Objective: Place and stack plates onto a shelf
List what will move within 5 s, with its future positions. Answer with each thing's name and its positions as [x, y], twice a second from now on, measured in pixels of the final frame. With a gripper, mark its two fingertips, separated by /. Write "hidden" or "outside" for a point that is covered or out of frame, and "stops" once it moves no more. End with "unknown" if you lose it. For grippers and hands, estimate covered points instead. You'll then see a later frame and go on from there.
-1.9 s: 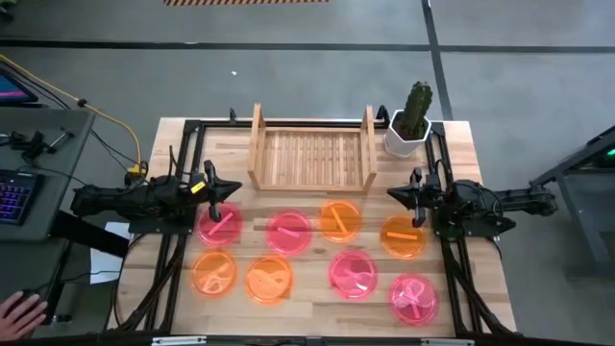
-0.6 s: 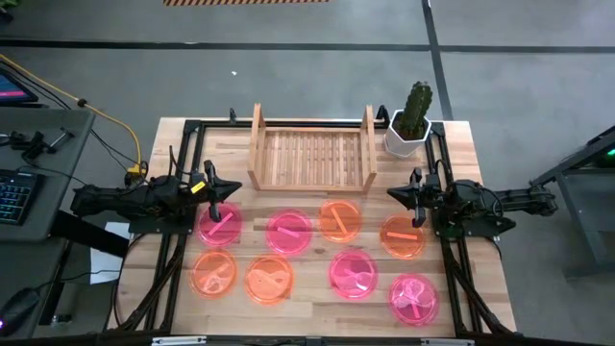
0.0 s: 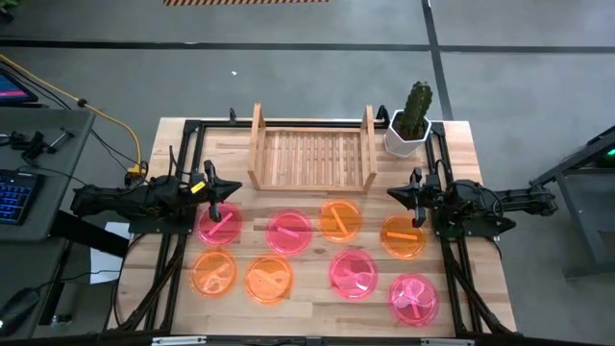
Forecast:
orange plate with tape strip: [339, 221] [339, 221] [339, 221] [339, 221] [339, 221] [339, 221] [338, 222] [331, 218] [317, 207] [304, 179] [293, 155]
pink plate with tape strip: [289, 233] [289, 233] [289, 233] [289, 233] [289, 233] [289, 233] [289, 233] [283, 232] [268, 231] [262, 231] [262, 231]
robot's right gripper: [387, 192]/[387, 192] [387, 192]/[387, 192] [397, 177]/[397, 177] [390, 183]/[390, 183] [360, 235]/[362, 234] [354, 222]/[366, 221] [353, 220]/[361, 219] [357, 217]/[357, 217] [335, 201]/[335, 201] [332, 165]/[332, 165] [309, 140]/[309, 140]

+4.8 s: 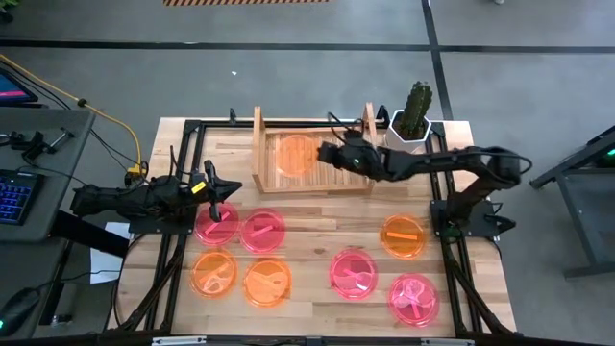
orange plate with tape strip: [297, 156] [286, 153] [280, 161] stops
robot's left gripper: [242, 185]/[242, 185] [242, 185]/[242, 185] [242, 185]/[242, 185] [242, 185]/[242, 185] [242, 185]/[242, 185] [242, 185]/[242, 185] [241, 187]/[241, 187] [230, 177]/[230, 177] [242, 183]/[244, 186] [235, 214]/[240, 219] [241, 212]/[247, 217]
robot's right gripper: [318, 147]/[318, 147] [303, 142]/[303, 142] [299, 153]/[299, 153] [298, 153]/[300, 154] [300, 150]/[309, 150] [318, 184]/[324, 176] [347, 196]/[351, 189] [356, 205]/[359, 196] [359, 198]/[363, 189] stops

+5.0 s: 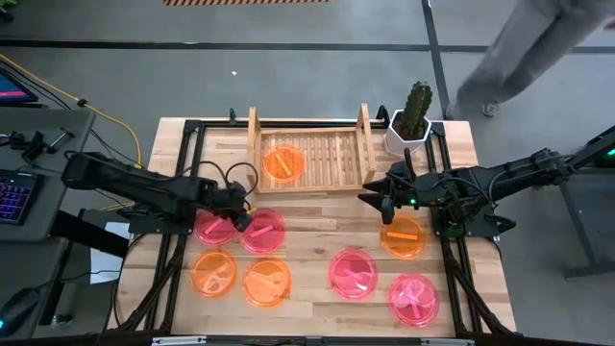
pink plate with tape strip: [262, 231] [262, 231] [262, 231] [265, 232] [292, 211] [321, 168] [335, 158] [328, 159] stops
robot's left gripper: [241, 212]/[247, 217] [244, 213]/[250, 219] [248, 216]/[249, 217] [249, 219]/[249, 219] [273, 196]/[273, 196] [309, 133]/[309, 133] [318, 145]/[318, 145] [310, 145]/[310, 145] [311, 144]/[313, 145] [311, 129]/[316, 132] [284, 179]/[284, 185]
robot's right gripper: [359, 195]/[363, 187] [359, 195]/[363, 186] [359, 194]/[364, 185] [359, 194]/[364, 185] [358, 189]/[363, 181] [357, 187]/[361, 178] [357, 185]/[361, 176] stops

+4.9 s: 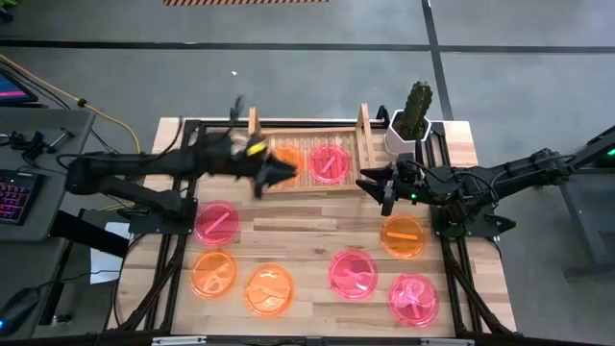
orange plate with tape strip: [403, 236] [403, 236] [403, 236] [403, 236] [403, 236] [395, 239] [389, 238] [385, 233] [385, 233] [381, 233] [370, 234]
robot's left gripper: [295, 169]/[295, 175] [270, 170]/[271, 176] [270, 169]/[271, 175] [270, 169]/[271, 175] [270, 169]/[271, 175] [270, 169]/[271, 175] [268, 165]/[270, 170] [268, 161]/[270, 166] stops
robot's right gripper: [357, 181]/[361, 172] [357, 182]/[360, 175] [403, 252]/[415, 249] [419, 251]/[432, 251] [414, 245]/[426, 247] [418, 241]/[419, 241] [408, 231]/[408, 231] [407, 231]/[407, 231] [405, 240]/[411, 241] [395, 235]/[401, 237] [392, 233]/[393, 234]

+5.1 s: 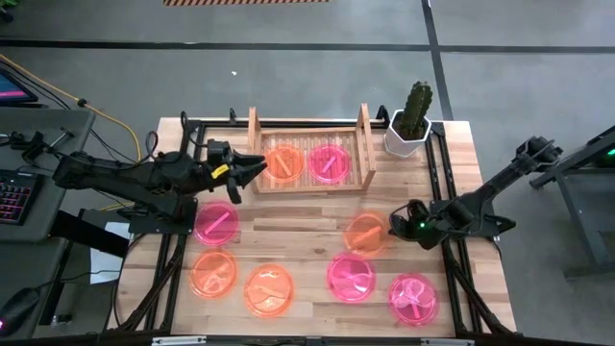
orange plate with tape strip: [367, 235] [340, 215] [309, 164] [290, 151] [284, 158] stops
robot's left gripper: [265, 158]/[267, 163] [254, 146]/[256, 151] [251, 142]/[251, 148] [242, 135]/[241, 141] [242, 135]/[241, 141] [242, 135]/[241, 141] [242, 135]/[241, 141] [249, 143]/[249, 148] [260, 153]/[260, 159] [261, 204]/[264, 210] [230, 226]/[236, 231]
robot's right gripper: [389, 232]/[389, 232] [364, 209]/[364, 209] [328, 143]/[328, 143] [307, 143]/[307, 143] [304, 149]/[304, 149] [301, 156]/[302, 156] [295, 156]/[305, 156] [316, 169]/[322, 160] [346, 175]/[348, 167] stops

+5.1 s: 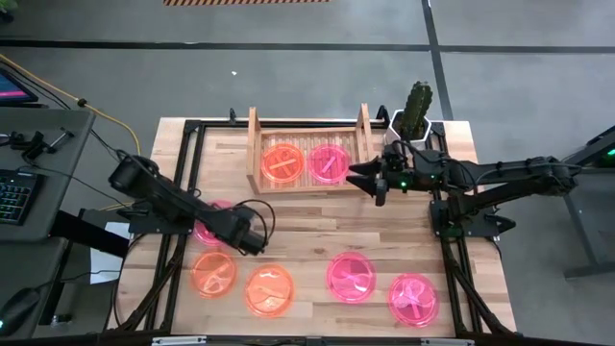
pink plate with tape strip: [216, 223] [218, 223] [219, 223] [220, 222] [222, 225] [242, 231] [303, 196] [332, 164] stops
robot's left gripper: [228, 225]/[233, 230] [231, 227]/[236, 232] [235, 233]/[240, 237] [231, 231]/[236, 236] [232, 237]/[233, 237] [236, 241]/[236, 241] [301, 202]/[301, 202] [320, 179]/[320, 179] [325, 179]/[325, 179] [323, 169]/[324, 176] [318, 170]/[321, 180]
robot's right gripper: [347, 178]/[349, 169] [347, 179]/[350, 170] [347, 179]/[351, 170] [347, 179]/[351, 170] [347, 179]/[351, 171] [347, 179]/[351, 171] [364, 165]/[365, 157] [370, 156]/[372, 148] [370, 156]/[372, 148] [365, 159]/[367, 151] [363, 166]/[365, 158]

